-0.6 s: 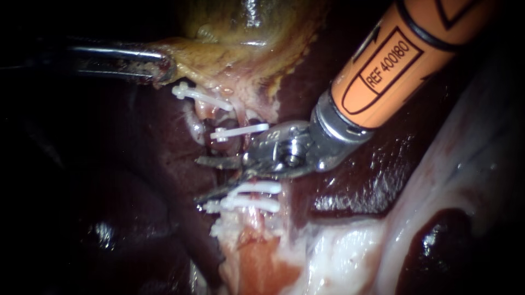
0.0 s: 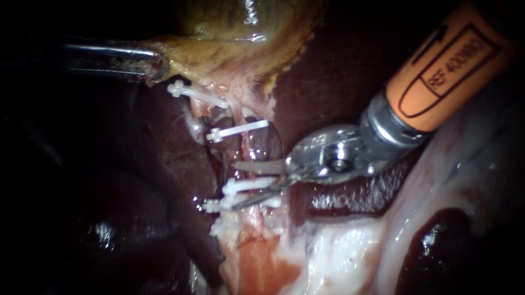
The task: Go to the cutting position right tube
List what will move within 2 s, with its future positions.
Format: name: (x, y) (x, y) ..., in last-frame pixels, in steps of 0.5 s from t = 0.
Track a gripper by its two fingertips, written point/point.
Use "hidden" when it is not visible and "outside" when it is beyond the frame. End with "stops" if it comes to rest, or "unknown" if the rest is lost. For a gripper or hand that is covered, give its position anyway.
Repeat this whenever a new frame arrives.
thin pink tube with white clips: (246, 159) (241, 159) (241, 159) (233, 160) (228, 161)
right gripper: (234, 166)/(232, 208) (253, 145)/(250, 186) (215, 148)/(205, 181) (190, 153)/(187, 190) (176, 156)/(176, 195)

